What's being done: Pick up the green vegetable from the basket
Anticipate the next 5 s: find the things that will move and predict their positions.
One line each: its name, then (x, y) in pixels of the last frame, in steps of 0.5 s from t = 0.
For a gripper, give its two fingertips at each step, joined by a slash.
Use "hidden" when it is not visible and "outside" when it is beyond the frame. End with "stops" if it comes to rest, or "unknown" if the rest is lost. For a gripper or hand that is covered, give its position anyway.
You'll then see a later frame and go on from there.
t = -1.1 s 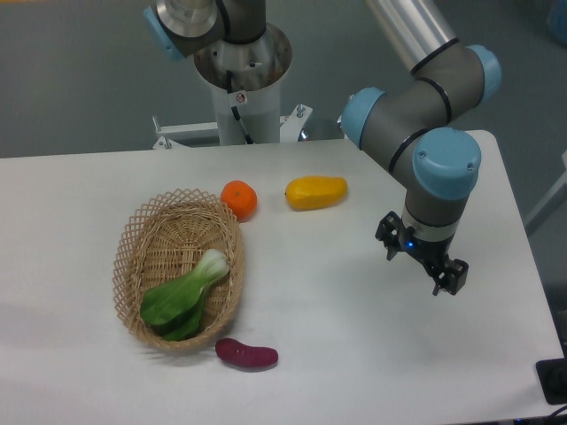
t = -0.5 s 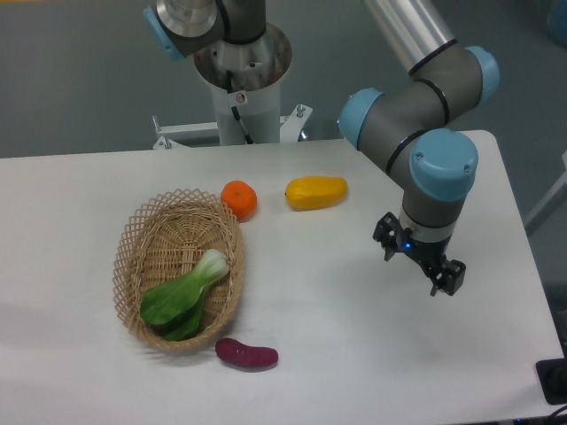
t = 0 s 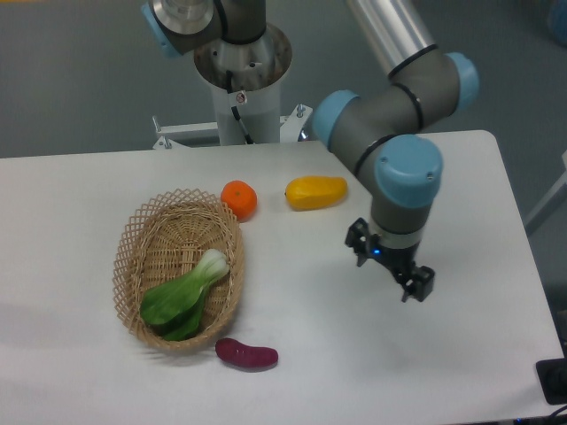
green bok choy: (183, 297) (183, 297) (183, 297) (183, 297) (182, 297) (183, 295) (189, 290) (195, 285) (253, 286) (327, 276) (380, 267)
gripper: (410, 296)/(368, 264) (334, 299)/(297, 265) (262, 288)/(227, 257) (219, 290)/(184, 260) (213, 296)/(177, 269) (208, 296)/(174, 267) (191, 284)/(189, 283) (198, 283)/(198, 283) (259, 285)/(259, 285) (336, 272)/(336, 272) (395, 259)/(395, 259)

